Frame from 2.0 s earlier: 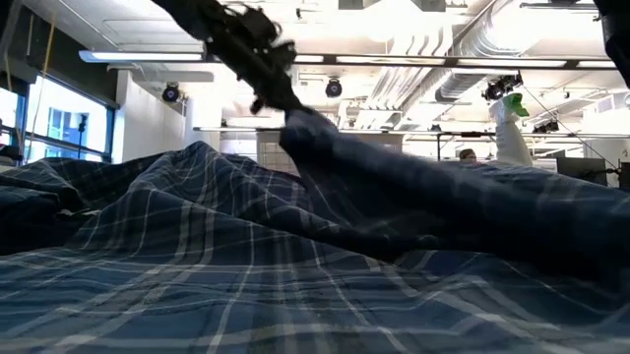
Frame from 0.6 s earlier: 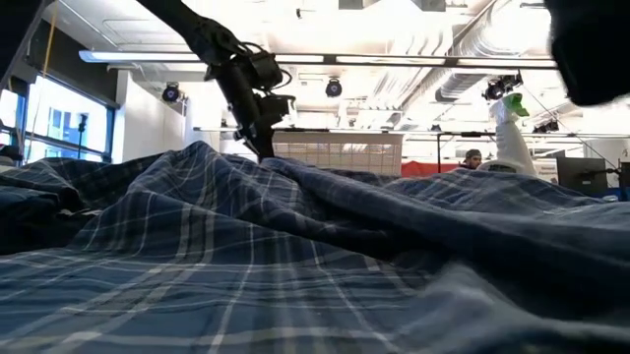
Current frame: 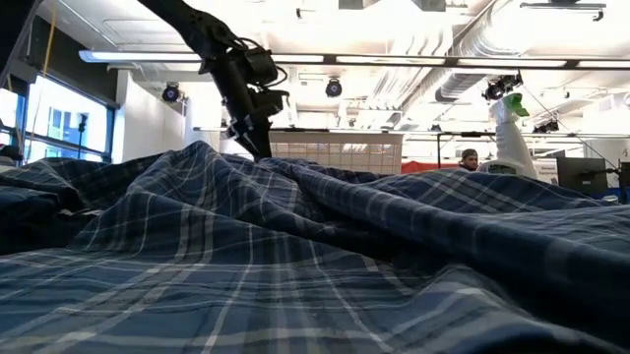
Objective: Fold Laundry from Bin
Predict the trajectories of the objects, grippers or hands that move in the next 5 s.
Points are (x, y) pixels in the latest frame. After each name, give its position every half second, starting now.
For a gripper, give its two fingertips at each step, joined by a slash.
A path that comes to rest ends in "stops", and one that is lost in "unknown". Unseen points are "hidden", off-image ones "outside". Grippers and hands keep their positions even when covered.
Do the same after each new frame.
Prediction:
blue plaid shirt: (319, 259) (319, 259) (322, 257) (333, 253) (328, 259) stops
robot's left gripper: (264, 161)/(269, 160) (271, 119)/(279, 114) (290, 113)/(298, 107) (304, 111)/(311, 106) (315, 114)/(322, 113) (279, 52)/(284, 44) (248, 6)/outside outside (75, 81)/(101, 85) (108, 134)/(125, 138) (101, 188)/(103, 189)
robot's right gripper: outside outside outside outside outside outside (561, 73)/(560, 113) (546, 114)/(534, 143) (590, 84)/(563, 123) (557, 39)/(535, 83) (493, 62)/(487, 96)

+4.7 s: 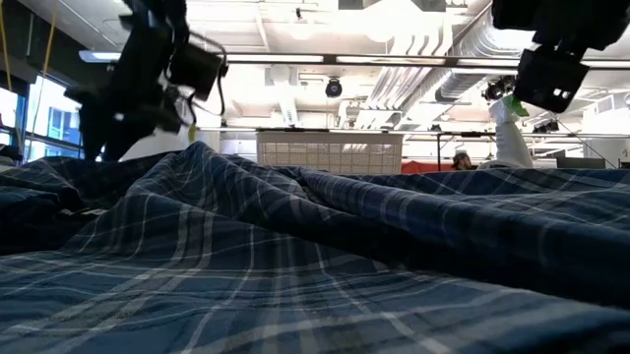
robot's left gripper: (89, 163)/(103, 169) (145, 170)/(145, 170) (181, 110)/(183, 110) (121, 154)/(140, 156) (150, 167)/(161, 165) (128, 154)/(133, 154) (109, 184)/(127, 184) (185, 118)/(186, 118) (318, 105)/(319, 103) (312, 89)/(323, 69) (170, 85)/(179, 72)
robot's right gripper: (532, 50)/(517, 89) (443, 43)/(443, 76) (400, 46)/(406, 72) (405, 45)/(407, 72) (415, 50)/(415, 78) (417, 54)/(417, 81) (417, 54)/(417, 82) (416, 55)/(417, 82) (414, 60)/(415, 86) (417, 63)/(418, 89) (418, 67)/(419, 92)

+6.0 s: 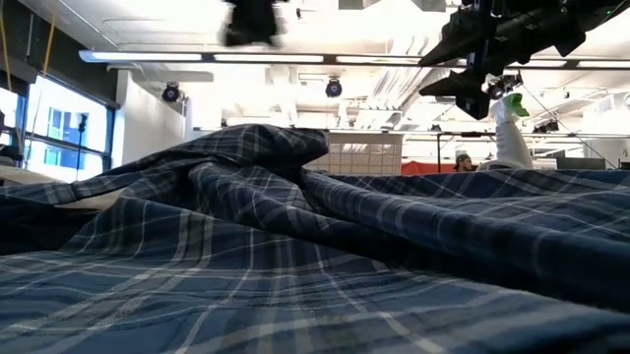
blue plaid shirt: (330, 256) (330, 256) (330, 256) (330, 256) (330, 256) (328, 255) (331, 248) (333, 245) (334, 243) (336, 240) (338, 259)
robot's left gripper: (265, 51)/(269, 40) (100, 113)/(114, 106) (50, 202)/(62, 199) (55, 187)/(55, 186) (67, 200)/(80, 195) (100, 199)/(104, 193) (196, 18)/(196, 18) outside outside outside outside
robot's right gripper: (419, 68)/(420, 93) (418, 72)/(418, 94) (420, 67)/(420, 92) (417, 71)/(418, 95) (417, 71)/(419, 95) (416, 71)/(419, 96) (403, 33)/(402, 59) outside/(394, 17) outside/(403, 10) (416, 1)/(405, 34) (417, 43)/(400, 76)

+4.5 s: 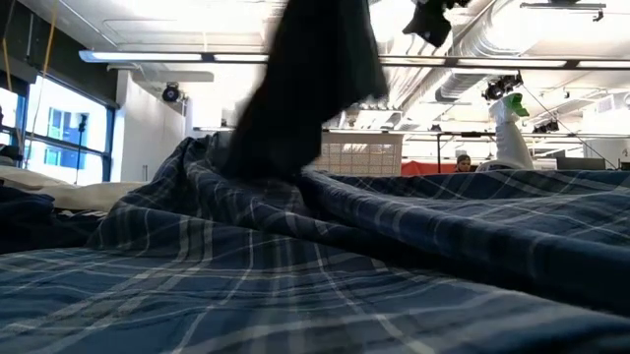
blue plaid shirt: (336, 240) (338, 259) (338, 259) (337, 255) (336, 252) (335, 249) (334, 248) stops
robot's left gripper: outside outside (149, 27)/(146, 19) (118, 21)/(111, 9) outside outside outside (243, 71)/(231, 69) (243, 142)/(230, 144) (231, 137)/(230, 137) (231, 103)/(231, 103)
robot's right gripper: (416, 1)/(405, 34) (417, 43)/(400, 76) (432, 97)/(457, 134) (444, 178)/(488, 199) (385, 160)/(388, 162) outside outside outside outside outside outside

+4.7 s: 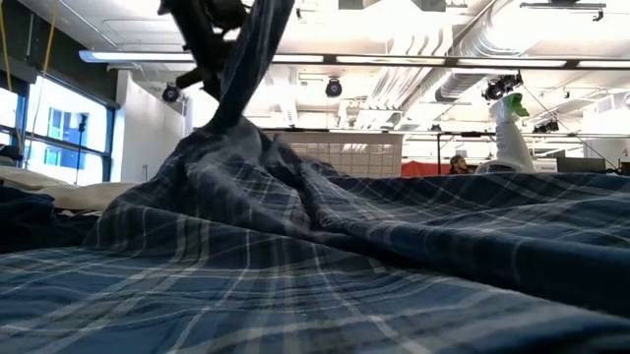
robot's left gripper: (235, 112)/(235, 112) (237, 111)/(237, 111) (246, 129)/(245, 129) (216, 120)/(216, 121) (227, 81)/(227, 80) (221, 72)/(220, 69) (200, 159)/(196, 161) (199, 179)/(196, 183) (240, 124)/(239, 124) (261, 153)/(261, 153) (248, 155)/(248, 157)

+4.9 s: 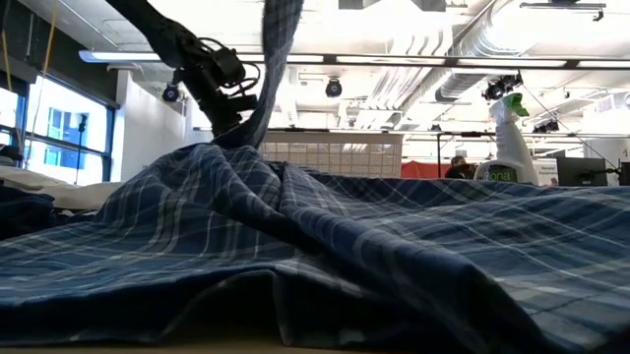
robot's left gripper: (250, 157)/(250, 159) (223, 130)/(225, 127) (212, 58)/(214, 54) (202, 36)/(204, 32) (215, 57)/(212, 51) (266, 15)/(264, 7) (308, 75)/(312, 75) (245, 57)/(245, 57) (197, 87)/(197, 87) (108, 102)/(113, 102) (154, 83)/(166, 78)
robot's right gripper: outside outside outside outside outside outside outside outside outside (353, 17)/(353, 17) (353, 18)/(353, 18)

